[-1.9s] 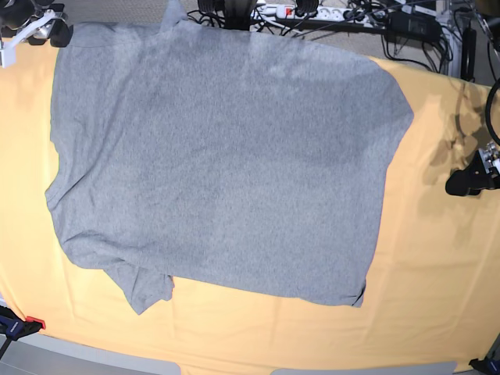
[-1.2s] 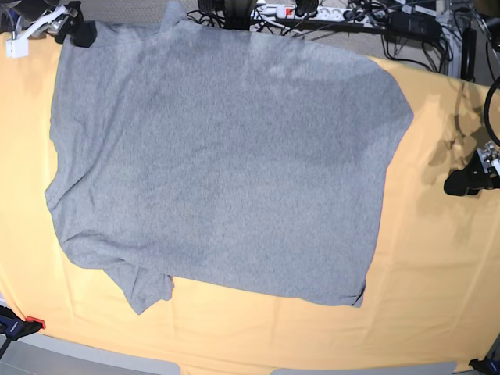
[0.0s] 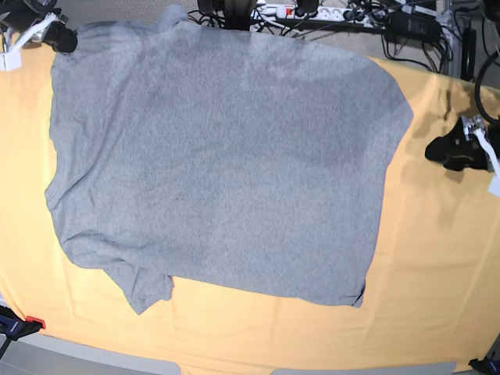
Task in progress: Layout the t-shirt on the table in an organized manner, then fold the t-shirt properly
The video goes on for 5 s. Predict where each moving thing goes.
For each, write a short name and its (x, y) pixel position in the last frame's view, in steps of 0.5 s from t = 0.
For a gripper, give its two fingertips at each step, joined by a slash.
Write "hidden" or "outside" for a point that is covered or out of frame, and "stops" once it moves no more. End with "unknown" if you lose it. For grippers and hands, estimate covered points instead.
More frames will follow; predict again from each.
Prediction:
grey t-shirt: (221, 156) (221, 156) (221, 156) (220, 155) (220, 155) (220, 155) (218, 161) (216, 162) (211, 179) (207, 188) (206, 188)
robot's left gripper: (447, 166)/(430, 157) (444, 111)/(429, 106) (408, 107)/(395, 103) (368, 97)/(355, 85) (376, 83)/(361, 64) (372, 77)/(372, 76) (384, 97)/(383, 96) (379, 87)/(378, 86) (385, 146)/(385, 145) (393, 156)/(393, 155) (365, 169)/(364, 169)
robot's right gripper: (71, 54)/(70, 54) (66, 68)/(64, 68) (58, 71)/(57, 71) (58, 71)/(56, 72) (58, 71)/(56, 72) (58, 71)/(56, 72) (57, 75)/(56, 75) (60, 82)/(59, 83) (57, 108)/(56, 109) (56, 129)/(54, 130) (60, 133)/(58, 133)

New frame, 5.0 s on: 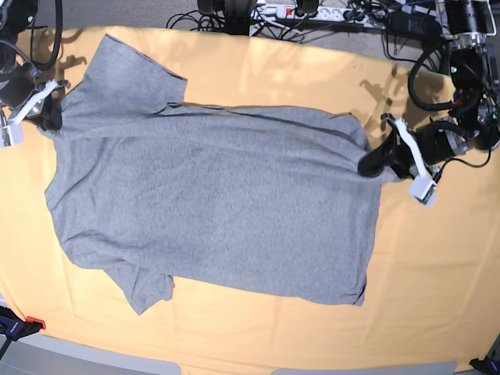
grey t-shirt: (206, 188) (207, 191) (207, 191) (207, 191) (207, 191) (207, 191) (207, 192) (209, 195) (213, 198) stops
robot's left gripper: (365, 169)/(364, 169) (370, 181)/(369, 180) (398, 203)/(372, 180) (399, 202)/(373, 178) stops
robot's right gripper: (60, 133)/(58, 133) (55, 144)/(54, 144) (54, 145)/(31, 153) (82, 93)/(62, 99) (85, 86)/(65, 87) (104, 88)/(86, 87) (107, 81)/(106, 81) (90, 128)/(89, 129) (122, 186)/(120, 187) (122, 201)/(120, 201) (92, 207)/(89, 207)

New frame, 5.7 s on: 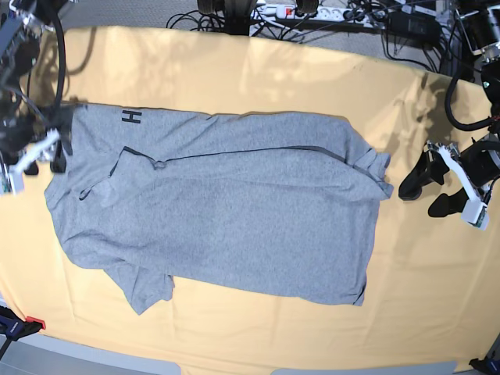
grey t-shirt: (213, 198) (213, 198) (213, 198) (213, 198) (213, 198) (212, 198) (211, 197) (210, 195) (212, 187) (215, 163) (218, 148)
robot's left gripper: (431, 209)/(403, 192) (439, 203)/(410, 190) (447, 202)/(418, 191) (464, 191)/(436, 192) (419, 148)/(393, 153) (394, 161)/(364, 163) (367, 169)/(362, 169) (377, 168)/(375, 168) (380, 142)/(379, 141) (398, 109)/(397, 108) (406, 102)/(404, 100)
robot's right gripper: (66, 179)/(41, 183) (58, 124)/(36, 124) (70, 123)/(52, 119) (67, 124)/(64, 124) (64, 126)/(61, 125) (60, 127)/(57, 127) (61, 127)/(58, 127) (54, 127)/(51, 127) (57, 110)/(54, 111) (61, 74)/(58, 75) (63, 62)/(60, 64)

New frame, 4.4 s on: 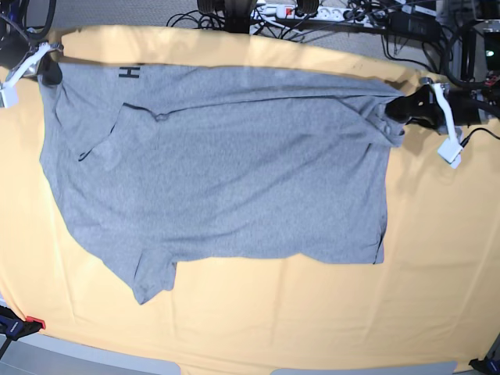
grey t-shirt: (215, 166) (218, 149) (219, 144) (219, 139) stops
robot's left gripper: (392, 114)/(391, 112) (406, 107)/(405, 105) (405, 94)/(404, 93) (406, 94)/(405, 93) (435, 115)/(418, 94) (479, 196)/(458, 195) (432, 222)/(416, 230) (373, 235)/(354, 240) (352, 228)/(351, 228) stops
robot's right gripper: (60, 83)/(56, 84) (63, 63)/(59, 64) (64, 60)/(60, 61) (65, 50)/(61, 52) (60, 58)/(36, 68) (35, 78)/(8, 89) (35, 80)/(8, 90) (35, 80)/(9, 91) (56, 147)/(28, 159) (89, 228)/(70, 227) (100, 227)/(86, 220)

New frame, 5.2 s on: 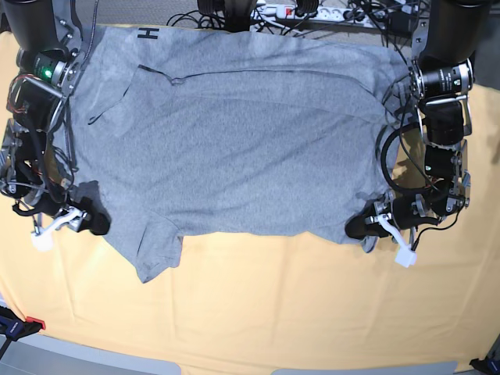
grey t-shirt: (220, 137) (220, 142) (221, 160) (223, 169) (224, 162) (222, 152) stops
robot's left gripper: (352, 230)/(351, 230) (356, 252)/(355, 252) (367, 298)/(366, 298) (344, 246)/(343, 246) (368, 250)/(368, 250) (365, 206)/(364, 206) (368, 186)/(368, 186) (372, 188)/(362, 188) stops
robot's right gripper: (114, 224)/(100, 219) (101, 241)/(100, 241) (94, 272)/(92, 272) (94, 233)/(93, 233) (81, 222)/(80, 223) (87, 203)/(85, 203) (86, 200)/(85, 201) (95, 246)/(73, 254) (122, 230)/(104, 229) (131, 230)/(130, 230) (131, 213)/(130, 214)

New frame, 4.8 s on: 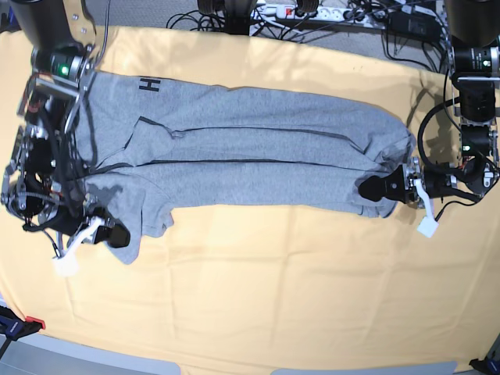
robot's left gripper: (371, 187)/(362, 187) (371, 187)/(362, 187) (372, 189)/(362, 189) (423, 234)/(417, 238) (452, 220)/(446, 226) (450, 215)/(445, 221) (451, 217)/(445, 223) (451, 217)/(445, 223) (454, 218)/(448, 224) (447, 211)/(440, 215) (436, 188)/(427, 190)
robot's right gripper: (130, 243)/(129, 243) (141, 168)/(140, 170) (123, 131)/(121, 132) (112, 123)/(94, 141) (106, 173)/(105, 174) (117, 151)/(116, 151) (121, 149)/(121, 149) (137, 143)/(136, 144) (114, 149)/(113, 150) (110, 147)/(109, 147) (110, 143)/(109, 144)

